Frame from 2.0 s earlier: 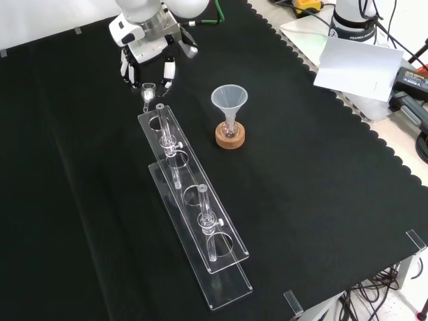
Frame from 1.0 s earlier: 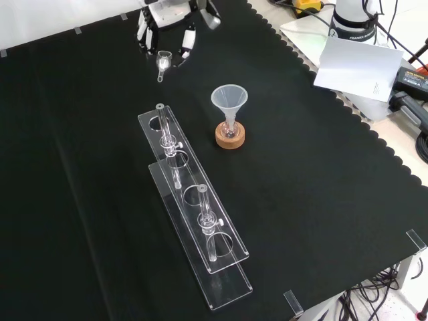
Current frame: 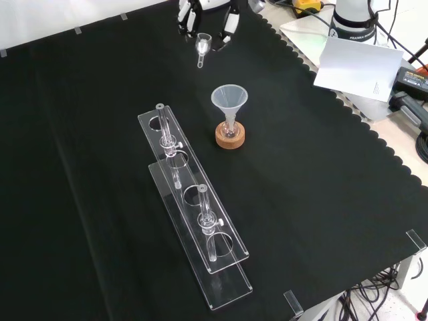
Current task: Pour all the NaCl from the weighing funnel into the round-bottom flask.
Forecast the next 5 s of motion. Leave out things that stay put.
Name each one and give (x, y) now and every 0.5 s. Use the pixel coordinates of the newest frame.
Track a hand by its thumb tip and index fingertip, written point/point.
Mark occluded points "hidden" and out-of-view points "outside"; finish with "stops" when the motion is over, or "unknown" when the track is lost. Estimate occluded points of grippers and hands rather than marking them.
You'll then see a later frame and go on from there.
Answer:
glass weighing funnel: (203, 47) (216, 51) (223, 56) (224, 62) (224, 64) (225, 64) (226, 66) (227, 67) stops
five-fingered robot hand: (214, 49)/(193, 41) (227, 51)/(206, 45) (235, 55)/(213, 51) (236, 60)/(213, 57) (236, 62)/(213, 59) (236, 61)/(214, 58) (237, 62)/(215, 60) (238, 63)/(216, 62) stops

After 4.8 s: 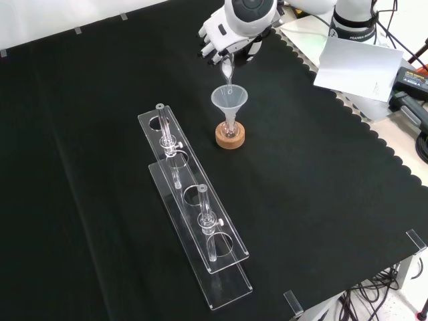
glass weighing funnel: (228, 70) (228, 70) (229, 71) (228, 63) (226, 60) (224, 68) (229, 73) (228, 74) stops
five-fingered robot hand: (239, 64)/(217, 64) (239, 65)/(217, 65) (239, 66)/(218, 66) (239, 57)/(217, 57) (237, 54)/(215, 54) (235, 62)/(213, 62) (239, 66)/(218, 68) (239, 66)/(218, 69) stops

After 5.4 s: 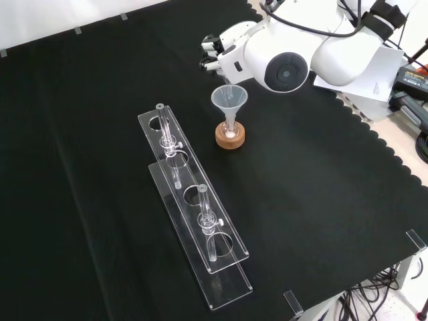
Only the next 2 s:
glass weighing funnel: (227, 78) (225, 76) (223, 71) (219, 64) (216, 59)
five-fingered robot hand: (236, 69)/(216, 72) (235, 68)/(215, 70) (233, 64)/(213, 65) (230, 59)/(208, 58) (227, 56)/(205, 53)

